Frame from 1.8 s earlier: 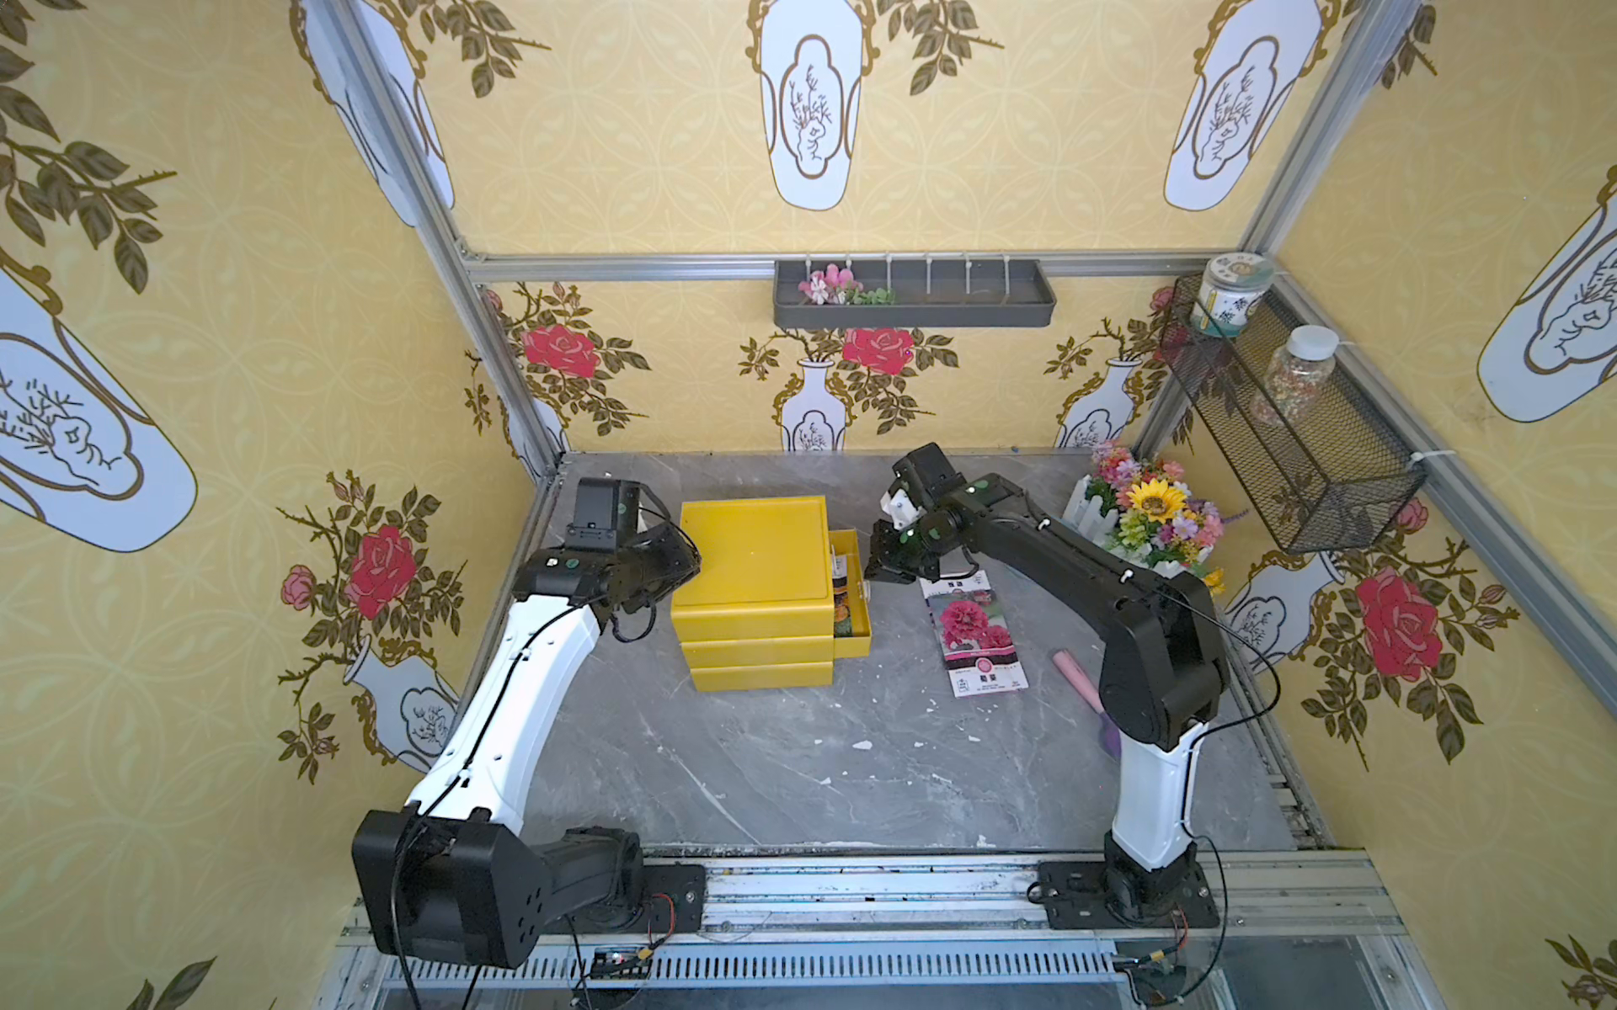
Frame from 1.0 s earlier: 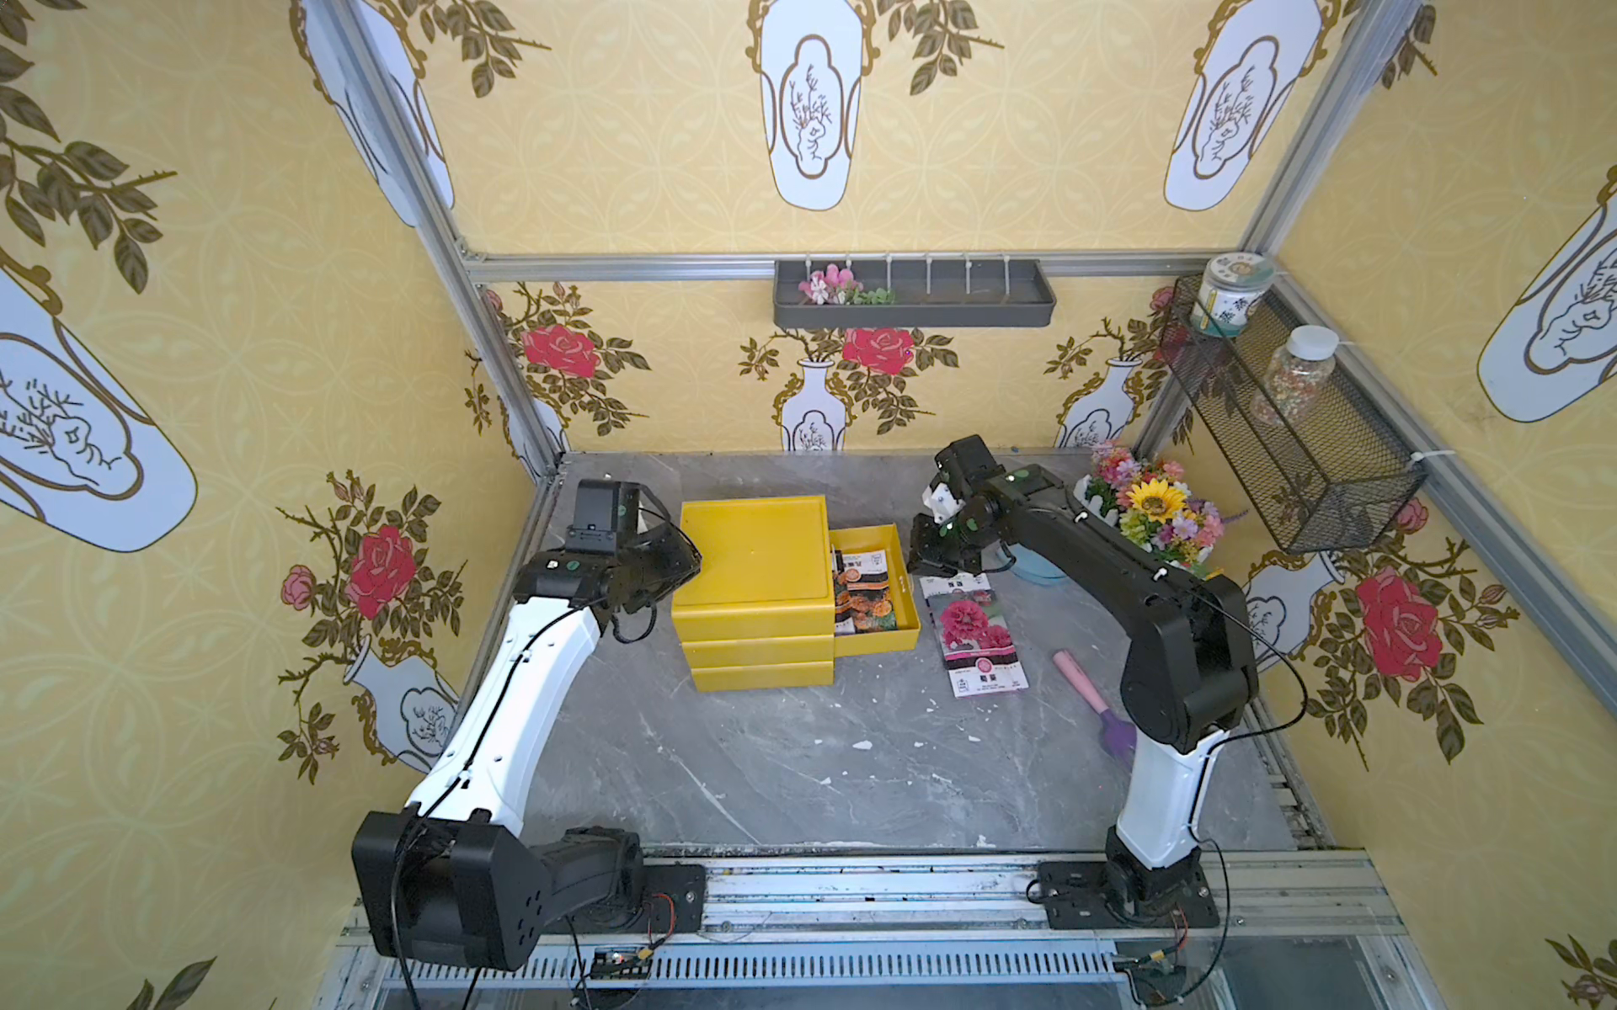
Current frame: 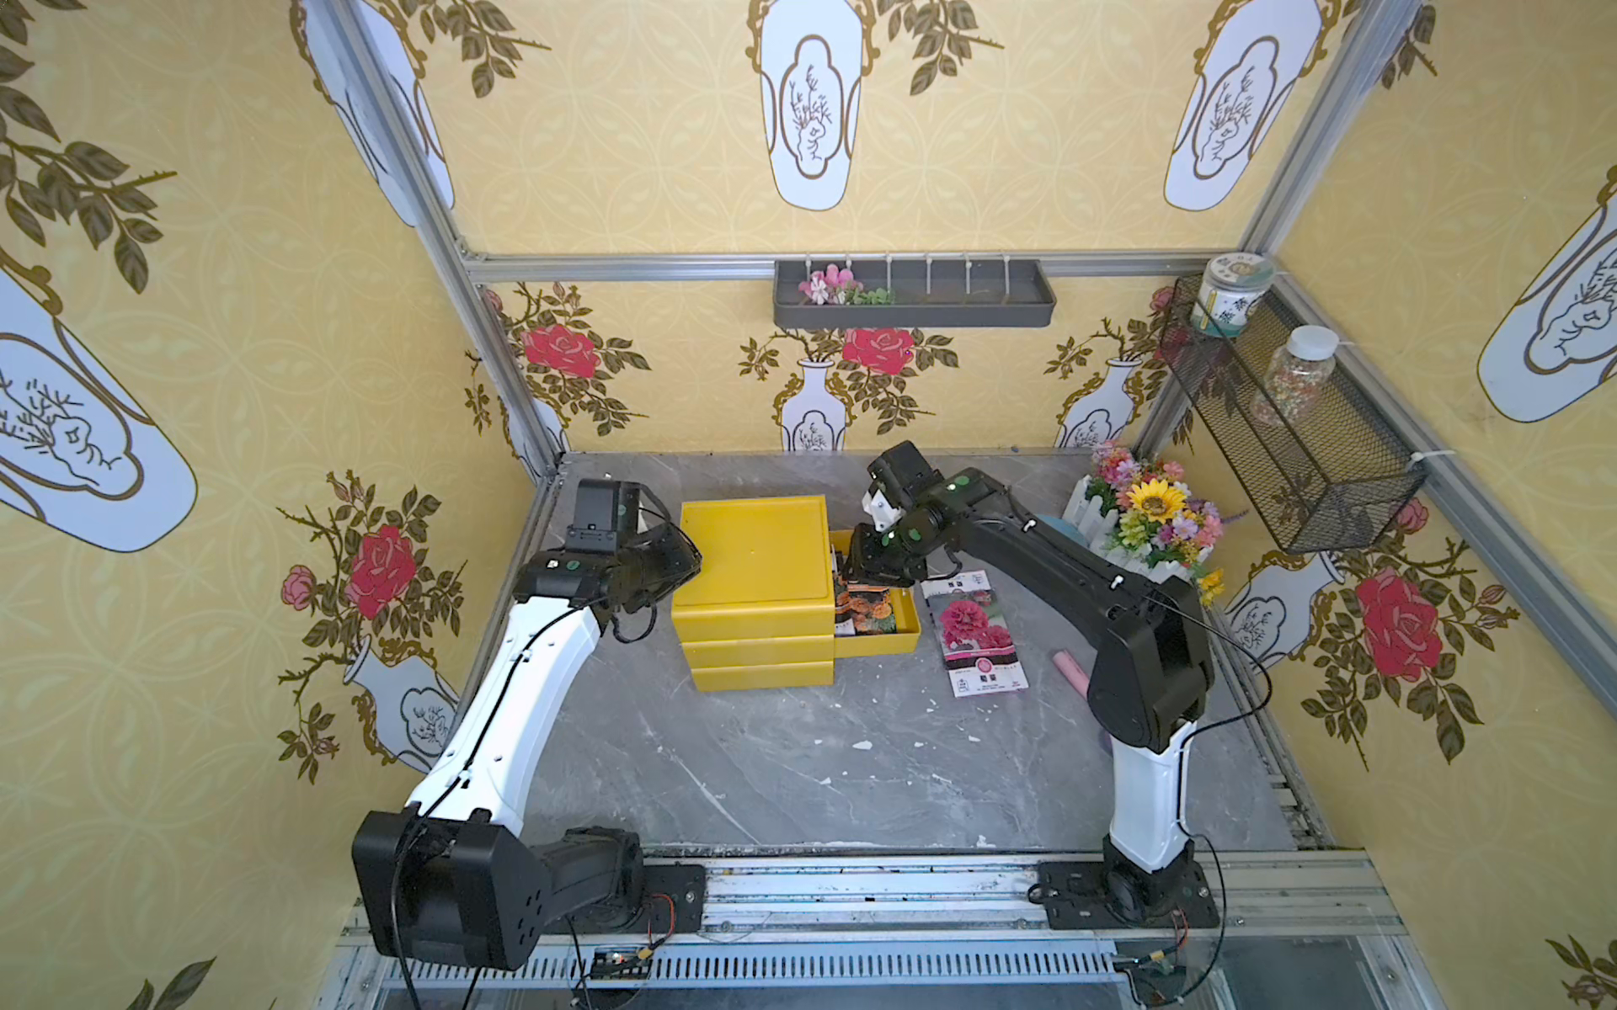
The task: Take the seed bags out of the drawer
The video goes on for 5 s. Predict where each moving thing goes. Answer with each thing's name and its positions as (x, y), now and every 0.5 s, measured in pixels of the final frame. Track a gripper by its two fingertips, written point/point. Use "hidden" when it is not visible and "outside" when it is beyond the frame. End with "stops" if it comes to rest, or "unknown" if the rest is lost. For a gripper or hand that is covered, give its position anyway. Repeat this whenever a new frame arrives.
marigold seed bag: (862, 593) (862, 593) (859, 593) (857, 591) (854, 580) (886, 556) (971, 534) (980, 593) (974, 634) stops
right gripper: (849, 581)/(849, 563) (842, 591)/(842, 573) (836, 598)/(836, 583) (836, 596)/(836, 588) (857, 581)/(857, 574) (902, 548)/(902, 540) (995, 528)/(995, 521) (1002, 579)/(1002, 571) (1002, 612)/(1000, 595) (975, 586)/(973, 563) (913, 580)/(909, 558)

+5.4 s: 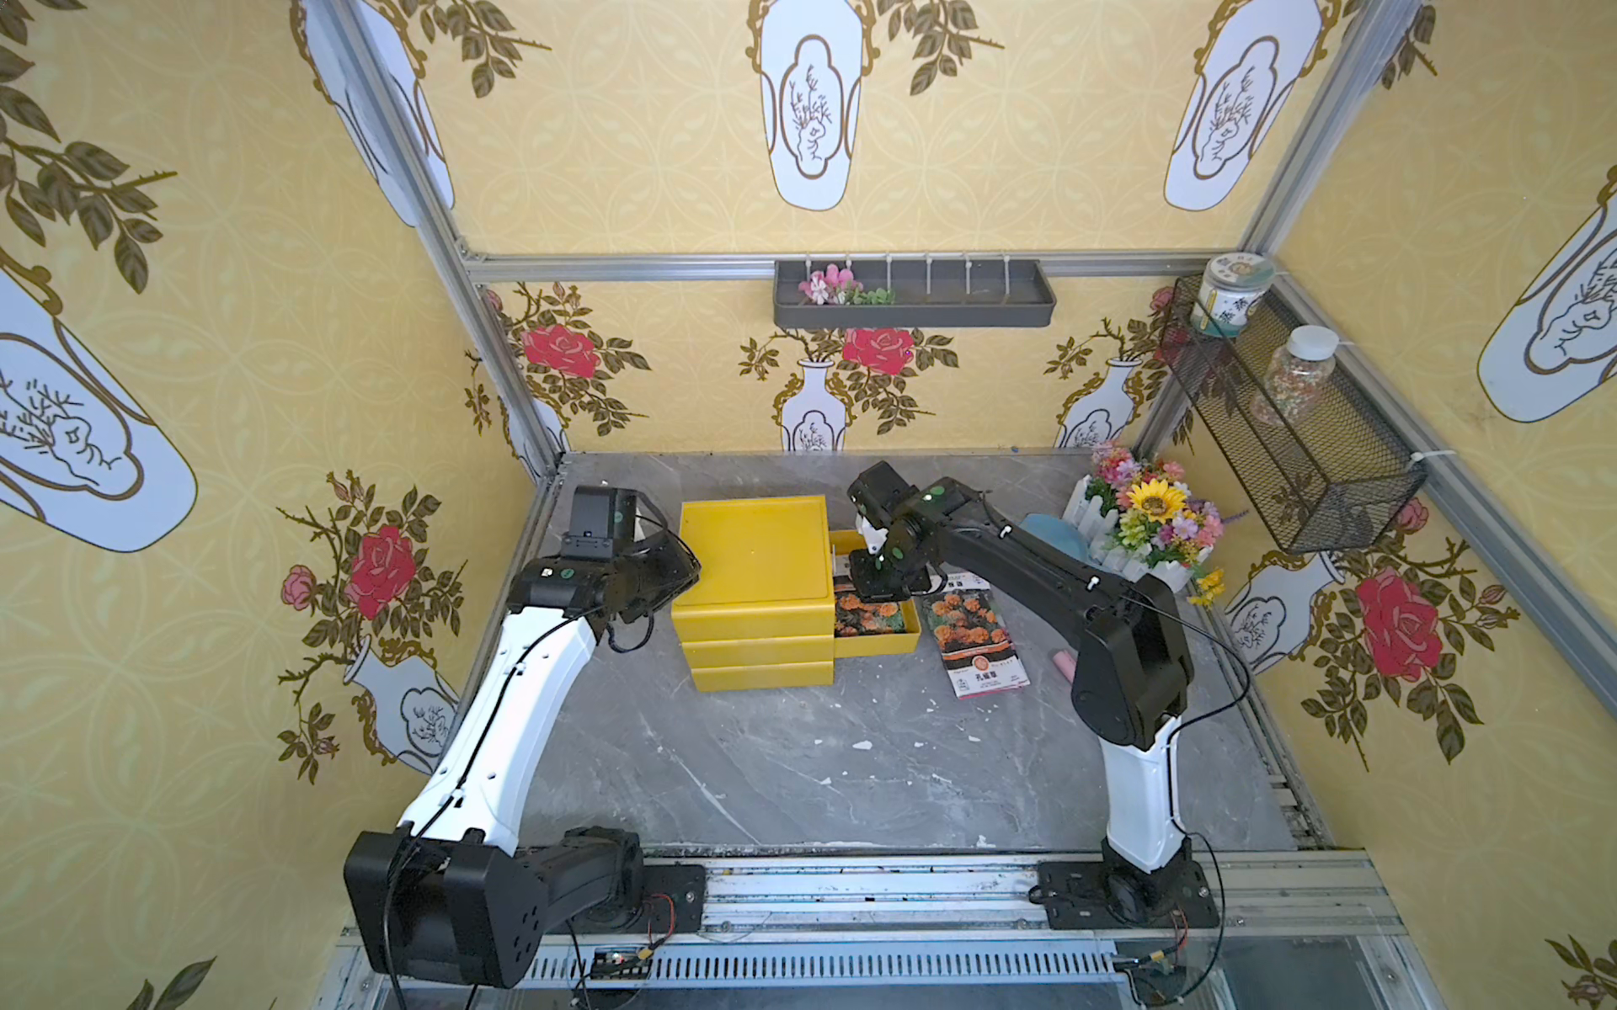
marigold seed bag: (864, 593) (857, 593) (852, 593) (852, 593) (851, 593) (846, 593) (846, 593) (843, 593) (837, 593) (836, 588) (895, 568)
right gripper: (857, 598)/(852, 578) (841, 609)/(836, 588) (839, 600)/(839, 588) (852, 593)/(852, 576) (851, 594)/(848, 574) (846, 596)/(844, 576) (844, 596)/(841, 578) (844, 597)/(841, 580) (847, 592)/(846, 581) (849, 577)/(849, 569) (911, 551)/(911, 544)

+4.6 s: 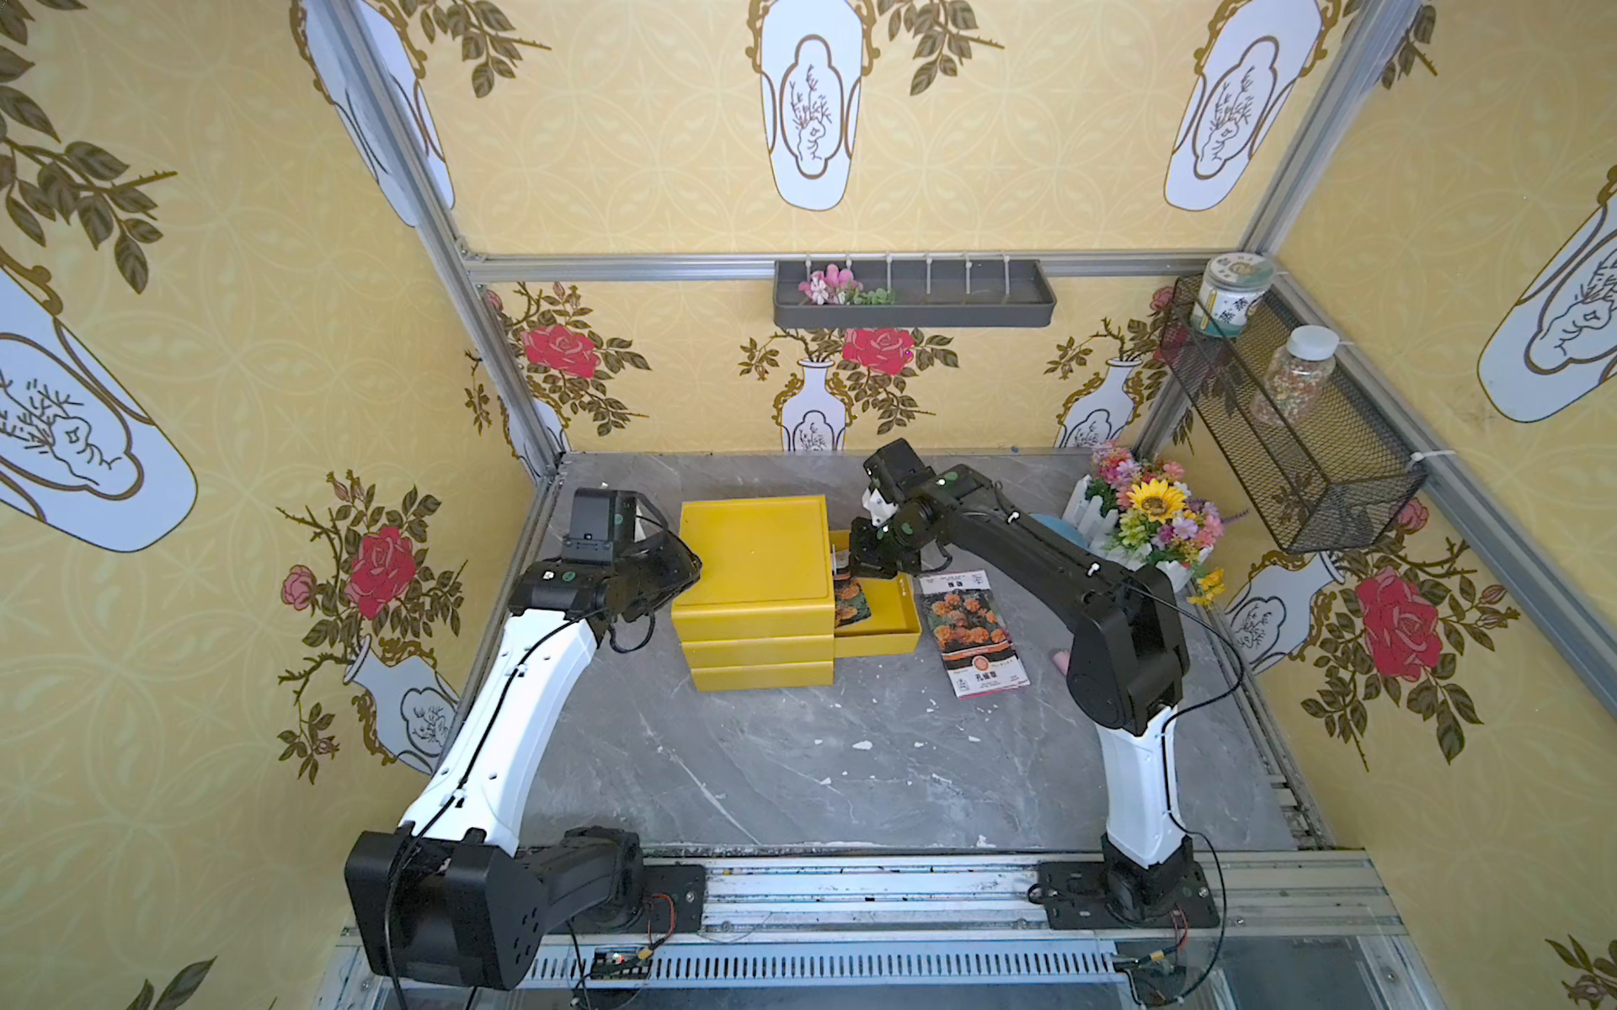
yellow middle drawer: (844, 593) (844, 593) (844, 593) (844, 593) (844, 593) (844, 593) (832, 594) (798, 597) (765, 598) stops
marigold seed bag: (836, 586) (910, 564) (983, 542) (990, 570) (981, 610) (975, 634) stops
right gripper: (849, 573)/(849, 566) (927, 546)/(927, 538) (1005, 518)/(1005, 510) (1015, 541)/(1015, 530) (1007, 577)/(1007, 562) (973, 597)/(973, 582) (910, 594)/(910, 582) (869, 594)/(869, 584) (837, 602)/(837, 592) stops

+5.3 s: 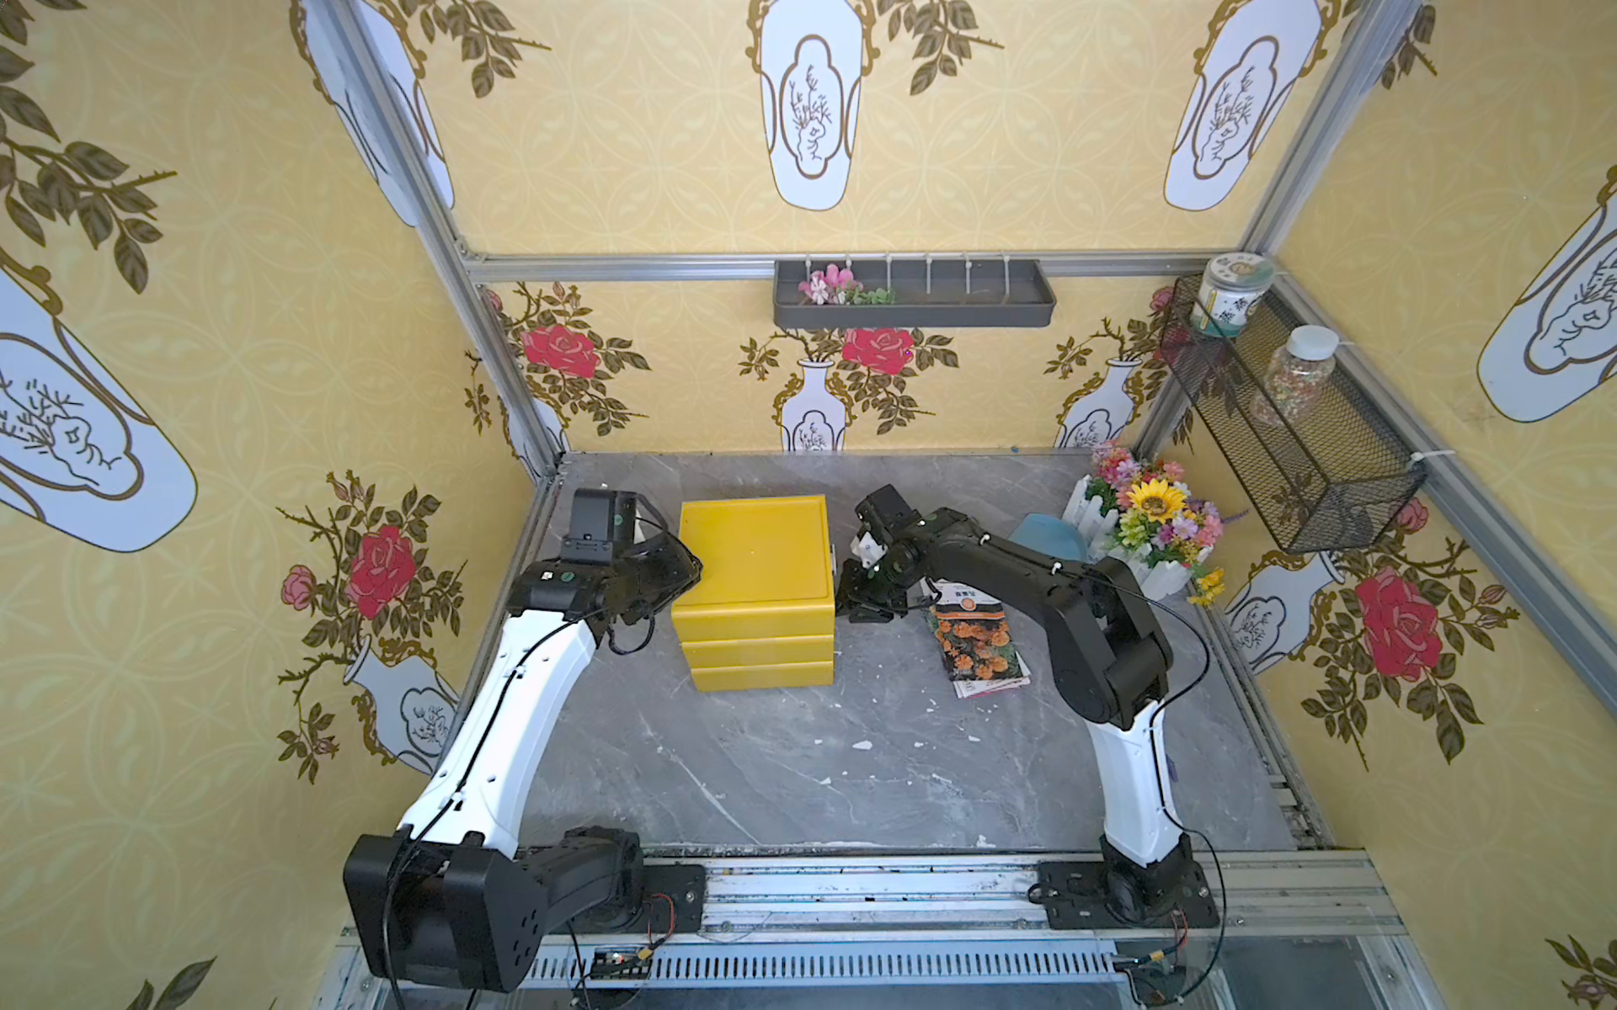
yellow bottom drawer: hidden (786, 624) (831, 621) (846, 619) stops
orange and white seed bag: hidden (814, 626) (859, 623) (874, 621) (874, 621) (873, 621) (865, 616) (852, 605) (874, 585) (951, 565) (985, 587)
right gripper: (836, 616)/(836, 606) (849, 614)/(849, 606) (894, 609)/(894, 601) (904, 598)/(904, 587) (868, 600)/(868, 585) (842, 628)/(842, 610) (846, 624)/(846, 609) (859, 611)/(859, 602) (896, 583)/(896, 576) (969, 566)/(969, 559) (1007, 579)/(1007, 568)

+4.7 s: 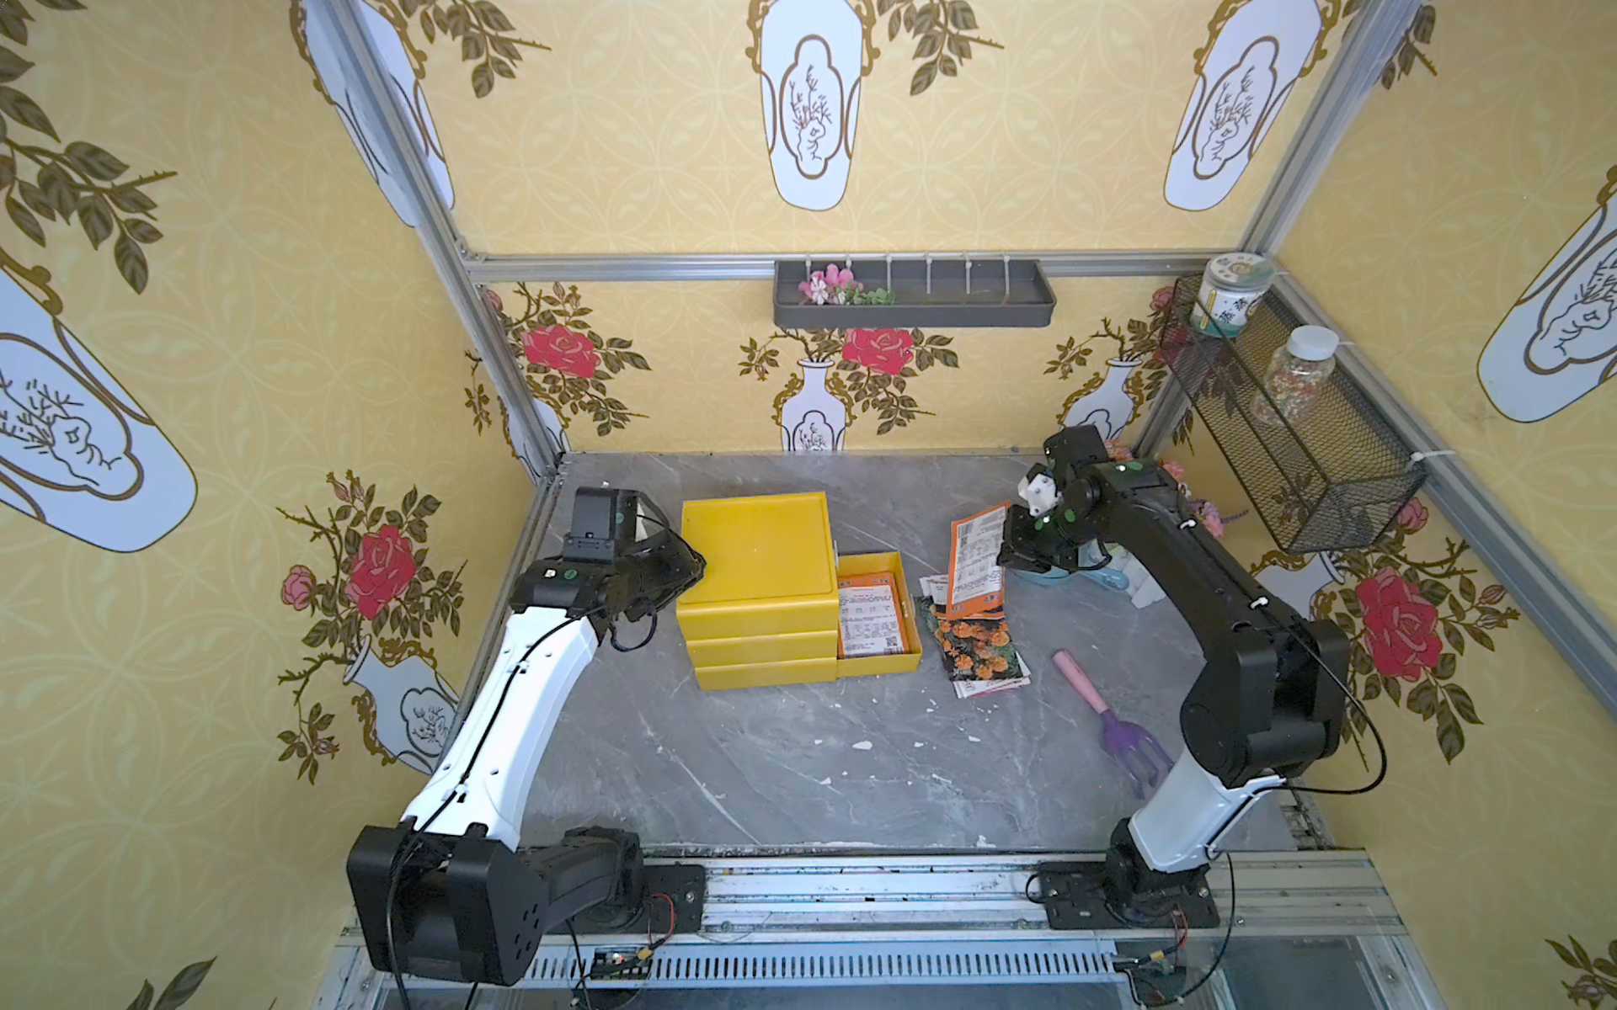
orange and white seed bag: (978, 561) (990, 605) (998, 631) stops
orange and white seed bag: (867, 616) (867, 616) (867, 616) (867, 616) (863, 616) (857, 616) (857, 616) (853, 616) (846, 616) stops
right gripper: (998, 563)/(998, 555) (1012, 590)/(1012, 576) (988, 590)/(987, 571) (910, 596)/(906, 576) (857, 621)/(853, 602) (840, 623)/(839, 606) stops

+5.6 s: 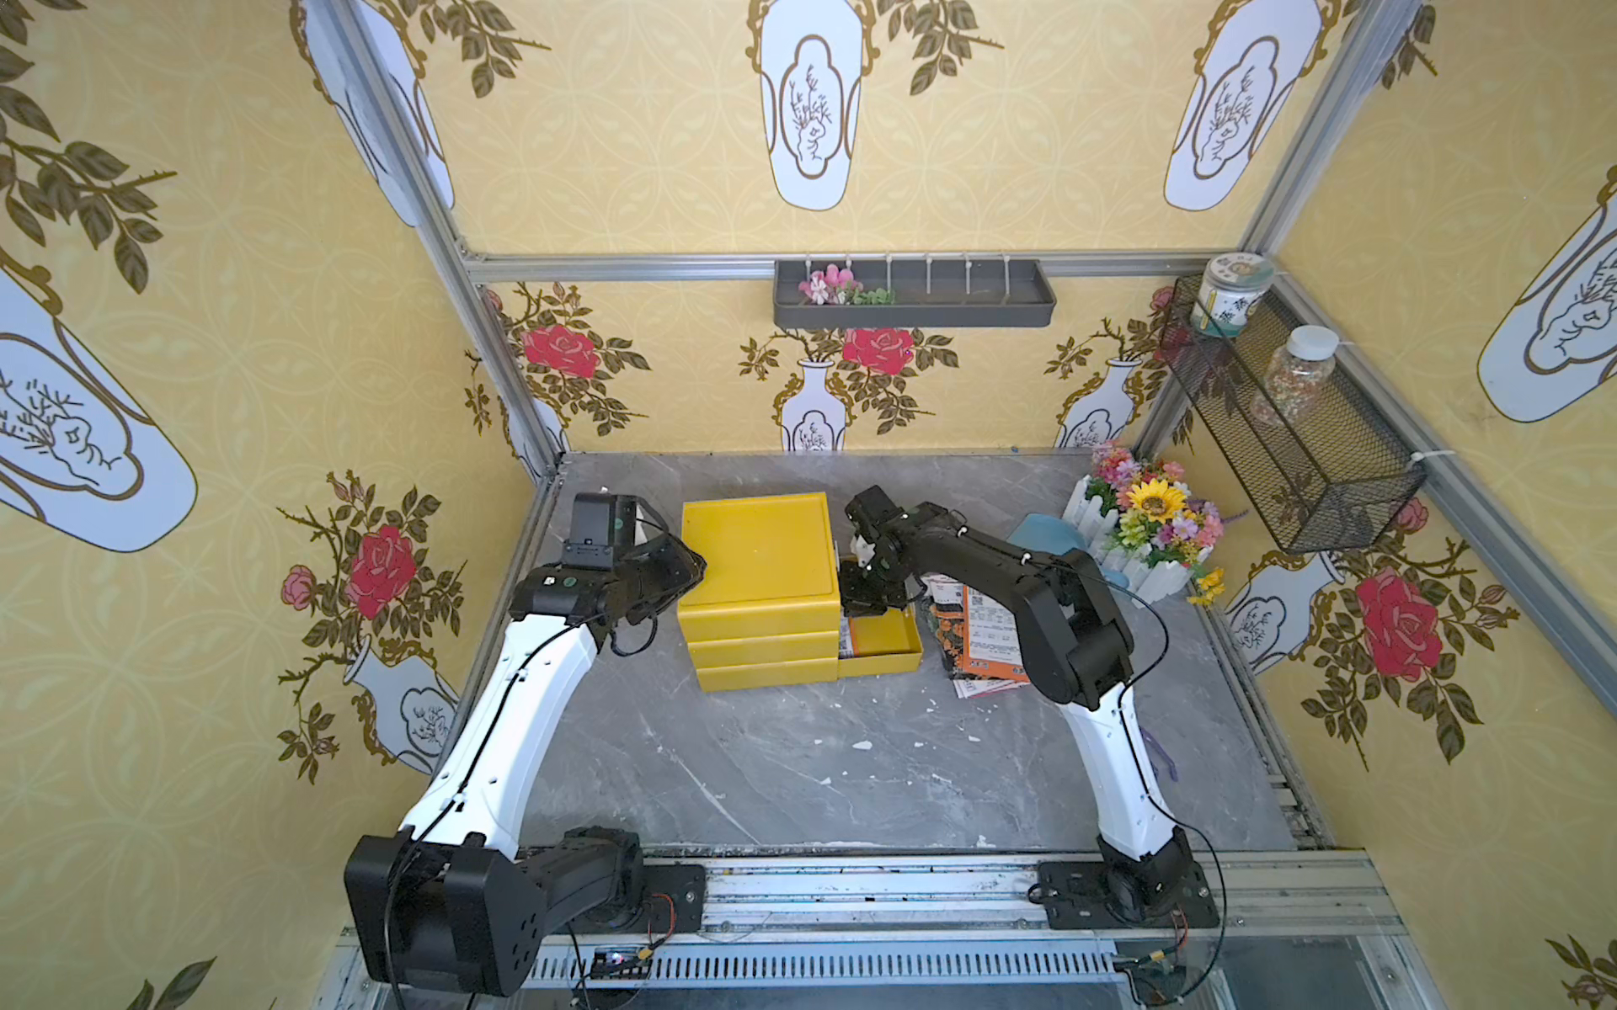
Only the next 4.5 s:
yellow bottom drawer: (849, 614) (849, 614) (849, 614) (849, 614) (849, 614) (849, 614) (849, 614) (810, 617) hidden hidden
orange and white seed bag: (826, 616) (847, 609) (904, 595) (962, 591) (987, 621) stops
left gripper: (702, 573)/(702, 558) (702, 573)/(702, 558) (702, 573)/(702, 558) (702, 573)/(702, 558) (702, 573)/(702, 558) (702, 576)/(702, 561) (701, 580)/(701, 565) (700, 581)/(700, 566) (698, 581)/(698, 566) (687, 530)/(687, 515)
right gripper: (844, 614)/(844, 603) (866, 597)/(866, 590) (920, 570)/(920, 563) (983, 569)/(983, 561) (1014, 593)/(1014, 582) (979, 598)/(979, 583) (926, 605)/(926, 593) (873, 614)/(873, 604) (842, 616)/(842, 606) (864, 591)/(864, 583)

